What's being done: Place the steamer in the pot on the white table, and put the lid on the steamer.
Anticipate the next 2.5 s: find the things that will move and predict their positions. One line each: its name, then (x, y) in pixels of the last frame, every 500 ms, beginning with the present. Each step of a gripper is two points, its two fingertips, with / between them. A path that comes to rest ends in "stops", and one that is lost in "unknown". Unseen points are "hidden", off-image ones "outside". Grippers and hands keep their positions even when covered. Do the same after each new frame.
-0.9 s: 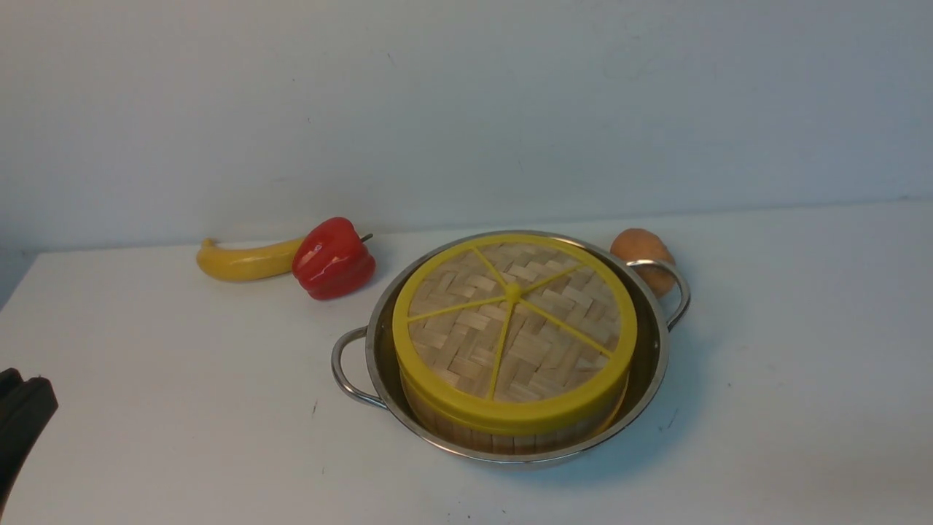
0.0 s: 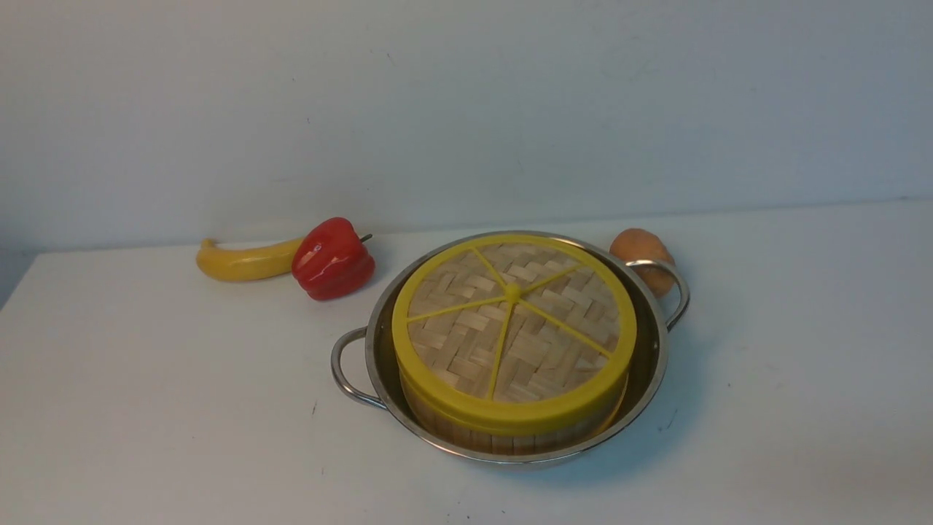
robot's left gripper: outside outside/(26, 512) (13, 522)/(45, 521) stops

